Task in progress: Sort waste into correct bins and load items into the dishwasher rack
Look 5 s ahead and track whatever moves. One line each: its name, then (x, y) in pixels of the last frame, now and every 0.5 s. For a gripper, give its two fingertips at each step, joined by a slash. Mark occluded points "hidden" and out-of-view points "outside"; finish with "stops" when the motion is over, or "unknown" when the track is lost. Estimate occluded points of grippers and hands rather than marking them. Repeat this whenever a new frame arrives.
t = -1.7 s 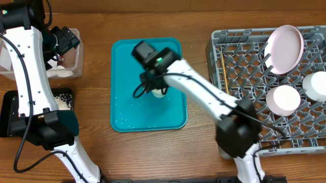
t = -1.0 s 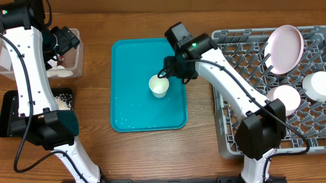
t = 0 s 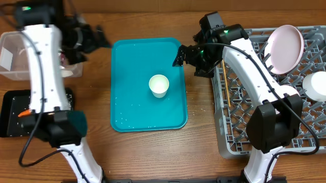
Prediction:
white cup: (159, 86) (159, 86) (159, 86) (158, 86) (158, 86) (158, 84) (159, 78) (157, 53) (158, 33) (165, 28) (173, 22)
robot's left gripper: (90, 60)/(113, 46) (128, 73)/(152, 71) (139, 85)/(154, 84) (143, 87)/(151, 86) (143, 86)/(151, 85) (147, 84)/(147, 84) (155, 77)/(155, 77) (146, 45)/(146, 45) (149, 39)/(149, 38) (159, 37)/(159, 37) (164, 30)/(164, 30)
robot's right gripper: (174, 65)/(195, 73) (200, 46)/(223, 56) (209, 43)/(232, 54) (210, 43)/(232, 54) (210, 43)/(232, 54) (210, 43)/(232, 54) (210, 43)/(232, 54) (209, 40)/(231, 52) (190, 22)/(199, 33) (189, 22)/(194, 38) (189, 15)/(192, 33)

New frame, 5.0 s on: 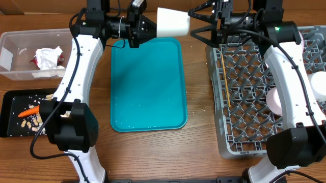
white cup: (173, 22) (178, 21) (184, 19) (184, 19) (182, 18) (180, 16) (178, 15) (177, 14) (178, 10) (185, 8) (217, 15)
robot's left gripper: (164, 30)/(164, 30) (166, 26)/(166, 26) (174, 27)/(174, 27) (174, 26)/(174, 26) (172, 25)/(172, 25) (171, 25)/(171, 25) (169, 23)/(169, 23) (168, 25)/(168, 20) (167, 27)/(168, 17) (155, 21)/(155, 12) (145, 42)/(151, 32)
robot's right gripper: (189, 15)/(192, 33) (189, 12)/(190, 33) (189, 8)/(189, 31) (188, 9)/(188, 30) (187, 8)/(187, 28) (187, 7)/(187, 27) (187, 5)/(187, 25) (187, 6)/(187, 22) (187, 4)/(187, 19) (190, 1)/(192, 13) (220, 12)/(226, 23)

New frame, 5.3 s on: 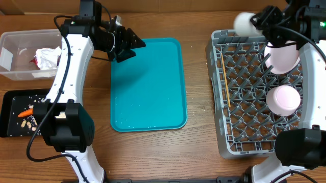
white cup: (248, 24) (268, 41) (268, 52) (262, 56) stops
robot's left gripper: (135, 54)/(144, 45) (137, 62)/(149, 54) (136, 63)/(150, 55) (135, 63)/(149, 55) (134, 64)/(150, 55) (133, 66)/(150, 57) (132, 66)/(150, 57) (131, 66)/(151, 56) (131, 68)/(151, 58) (130, 67)/(151, 58) (132, 63)/(153, 55)
robot's right gripper: (253, 21)/(265, 32) (277, 34)/(292, 44) (266, 45)/(279, 53) (257, 45)/(278, 59) (258, 39)/(280, 55) (272, 52)/(273, 53) (267, 52)/(269, 53) (264, 44)/(269, 48) (265, 47)/(268, 49) (263, 47)/(266, 50) (269, 28)/(294, 44)

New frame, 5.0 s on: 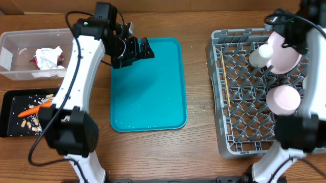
robot's left gripper: (132, 63)/(153, 55) (105, 59)/(133, 52) (82, 73)/(111, 61) (84, 73)/(112, 61) stops
robot's right gripper: (269, 28)/(294, 44) (271, 48)/(298, 67) (250, 81)/(276, 97) (246, 83)/(272, 100) (243, 83)/(268, 99) (247, 83)/(272, 100) (251, 88)/(273, 98) (244, 98)/(266, 101) (245, 100)/(267, 105) stops

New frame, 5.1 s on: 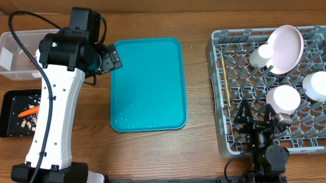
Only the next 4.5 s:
robot's left gripper: (85, 74)/(113, 62) (103, 71)/(131, 67) (113, 88)/(139, 92) (102, 101)/(128, 105) (90, 107)/(117, 108) stops

